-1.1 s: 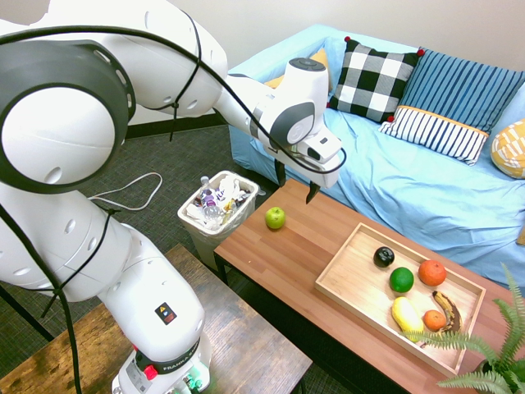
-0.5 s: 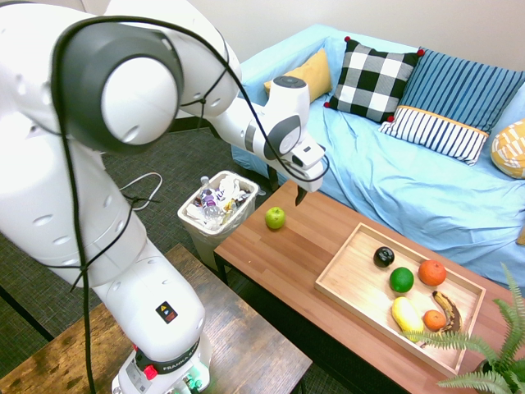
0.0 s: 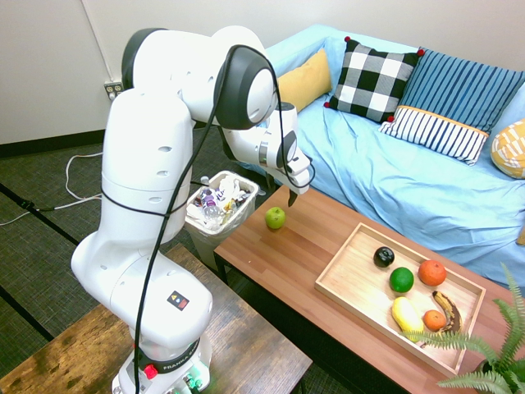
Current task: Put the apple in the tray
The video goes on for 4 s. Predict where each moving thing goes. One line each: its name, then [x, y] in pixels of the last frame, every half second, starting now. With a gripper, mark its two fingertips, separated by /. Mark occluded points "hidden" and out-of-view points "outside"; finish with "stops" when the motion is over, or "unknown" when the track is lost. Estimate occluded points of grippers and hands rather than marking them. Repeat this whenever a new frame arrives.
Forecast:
green apple: [276, 218] [276, 218] [276, 218] [278, 218] [307, 213] [346, 221] [366, 249] [370, 269] [369, 278]
robot gripper: [271, 191]/[290, 206] [272, 203]/[289, 216] [270, 212]/[286, 225] [271, 215]/[287, 229] [300, 209]/[314, 223] [338, 216]/[350, 231] [359, 243]/[370, 260] [362, 263]/[373, 282] [361, 271]/[372, 290]

